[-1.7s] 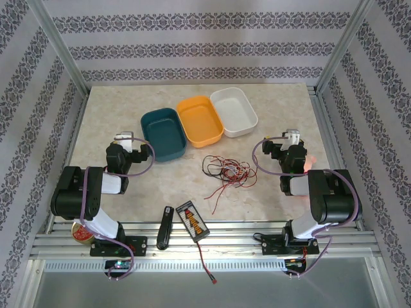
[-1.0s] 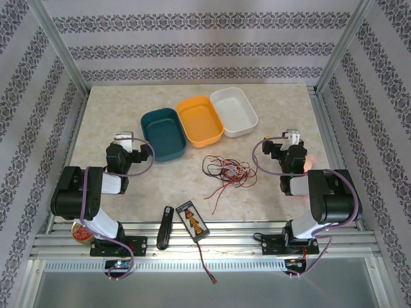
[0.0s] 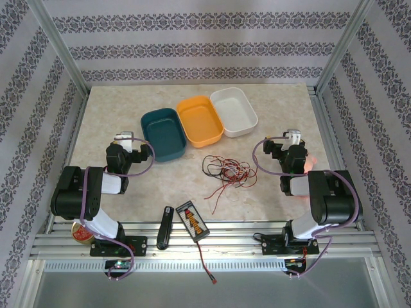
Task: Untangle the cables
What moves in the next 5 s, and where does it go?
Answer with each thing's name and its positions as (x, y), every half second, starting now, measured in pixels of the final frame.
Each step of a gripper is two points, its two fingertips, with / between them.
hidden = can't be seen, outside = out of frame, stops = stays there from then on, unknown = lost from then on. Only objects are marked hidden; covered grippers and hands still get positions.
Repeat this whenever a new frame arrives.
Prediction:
black cable: (217, 167) (217, 167) (217, 167) (217, 167) (217, 167) (218, 168) (219, 168) (220, 168) (219, 167) (218, 163) (216, 156)
thin white cable: (234, 170) (234, 170) (234, 170) (234, 170) (234, 170) (234, 170) (234, 170) (235, 172) (233, 174) (232, 176) (233, 180)
robot's left gripper: (123, 141)/(144, 142) (105, 134)/(130, 132) (124, 149)/(145, 145) (166, 166)/(186, 169) (196, 157)/(207, 161) (207, 163)/(213, 166) (206, 166)/(213, 170) (212, 164)/(212, 164) (209, 162)/(209, 162) (212, 154)/(212, 154) (210, 143)/(210, 143)
robot's right gripper: (271, 137)/(292, 138) (288, 124)/(312, 131) (282, 148)/(302, 158) (260, 166)/(275, 172) (250, 162)/(263, 167) (247, 161)/(260, 165) (245, 161)/(258, 165) (236, 158)/(248, 161) (228, 160)/(239, 162) (230, 166)/(241, 168) (237, 171)/(247, 174)

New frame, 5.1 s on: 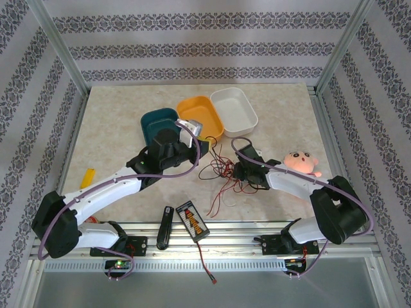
black cable: (216, 155) (216, 148) (217, 148) (218, 148) (219, 148) (219, 149) (223, 142) (225, 138) (234, 131) (242, 121) (248, 112)
robot's left gripper: (210, 141)/(210, 141) (210, 130)/(210, 130) (217, 131)/(217, 131) (219, 135)/(219, 135) (218, 134)/(218, 134) (211, 131)/(217, 135) (192, 138)/(212, 146) (195, 152)/(211, 164) (209, 154)/(212, 156) (210, 158)/(210, 159) (208, 158)/(218, 167)
robot's right gripper: (238, 172)/(249, 174) (248, 169)/(259, 173) (248, 157)/(259, 160) (233, 152)/(243, 151) (217, 160)/(225, 157) (225, 149)/(225, 149) (231, 137)/(231, 137) (233, 131)/(233, 131) (244, 127)/(244, 127) (280, 113)/(280, 113) (267, 103)/(267, 103)

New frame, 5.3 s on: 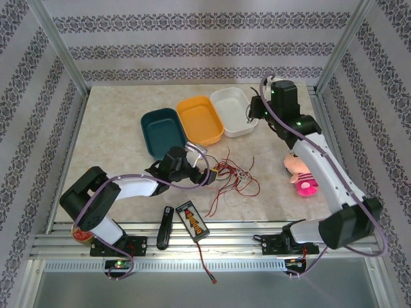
black cable: (251, 107) (236, 105) (235, 112) (234, 118) (237, 120) stops
robot's left gripper: (201, 159)/(216, 171) (190, 157)/(207, 168) (180, 154)/(199, 163) (176, 155)/(196, 162) (176, 157)/(196, 162) (177, 156)/(197, 162) (179, 160)/(198, 162) (189, 159)/(200, 160) (192, 159)/(200, 161) (194, 159)/(200, 161) (197, 160)/(197, 160)
robot's right gripper: (255, 101)/(255, 101) (240, 96)/(240, 96) (232, 104)/(232, 104) (232, 115)/(238, 115) (238, 108)/(250, 109) (248, 123)/(256, 124) (227, 148)/(234, 148) (231, 152)/(239, 151) (242, 147)/(251, 148) (243, 145)/(255, 147) (240, 142)/(263, 146)

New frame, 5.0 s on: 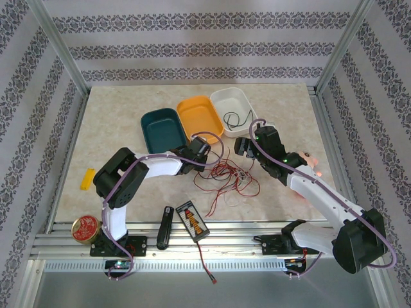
black cable: (215, 167) (217, 164) (220, 160) (221, 159) (226, 152) (232, 143) (238, 133) (247, 128) (256, 123) (240, 105) (248, 94)
black cable: (222, 171) (223, 171) (223, 171) (223, 171) (225, 169) (228, 166) stops
bundle of red cables: (228, 179) (229, 179) (231, 179) (231, 179) (232, 177) (234, 174) stops
robot's left gripper: (197, 160)/(197, 160) (202, 149)/(202, 149) (206, 147)/(206, 147) (210, 146)/(210, 146) (209, 145)/(212, 147) (193, 142)/(213, 152) (191, 147)/(211, 157) (198, 151)/(216, 162) (196, 150)/(215, 161) (190, 154)/(209, 163) (188, 153)/(208, 162)
robot's right gripper: (240, 142)/(263, 146) (237, 144)/(259, 148) (225, 144)/(238, 143) (223, 147)/(230, 147) (227, 142)/(227, 142) (236, 129)/(236, 129) (246, 114)/(246, 114) (258, 105)/(258, 105) (268, 98)/(268, 98) (253, 83)/(253, 83) (251, 63)/(251, 63)

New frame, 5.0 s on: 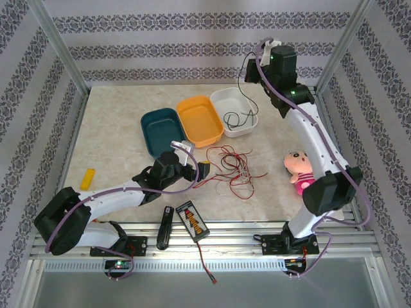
black cable: (248, 94) (235, 94) (233, 105) (232, 110) (234, 113) stops
robot's left gripper: (188, 153)/(208, 162) (188, 154)/(207, 163) (187, 156)/(206, 164) (188, 159)/(207, 167) (188, 160)/(207, 167) (188, 159)/(207, 167) (188, 160)/(207, 168) (188, 160)/(207, 168) (192, 158)/(210, 165) (213, 143)/(229, 150) (223, 142)/(236, 151)
robot's right gripper: (251, 63)/(251, 63) (242, 61)/(242, 61) (241, 81)/(241, 81) (247, 99)/(247, 99) (254, 97)/(254, 97) (246, 102)/(247, 102) (242, 107)/(243, 108) (245, 111)/(251, 113) (249, 121)/(256, 123) (251, 138)/(271, 146) (270, 140)/(291, 150)

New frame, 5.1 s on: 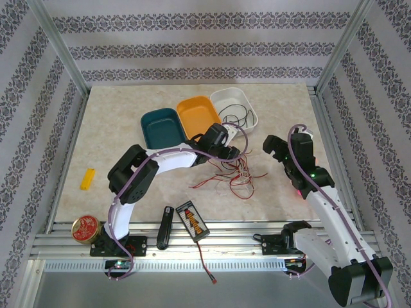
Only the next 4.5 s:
black cable: (230, 164) (229, 166) (229, 166) (228, 167) (228, 166) (228, 163) (229, 161) (231, 156) (234, 149) (236, 146)
robot's left gripper: (224, 143)/(236, 151) (222, 160)/(224, 161) (218, 168)/(218, 169) (218, 169)/(219, 169) (219, 169)/(219, 169) (219, 168)/(219, 168) (215, 171)/(218, 172) stops
robot's right gripper: (271, 140)/(292, 151) (263, 145)/(283, 155) (244, 158)/(254, 160) (232, 164)/(238, 165) (229, 163)/(232, 163) (232, 160)/(232, 160) (236, 151)/(236, 151) (241, 143)/(241, 143) (243, 133)/(243, 133) (246, 129)/(246, 129)

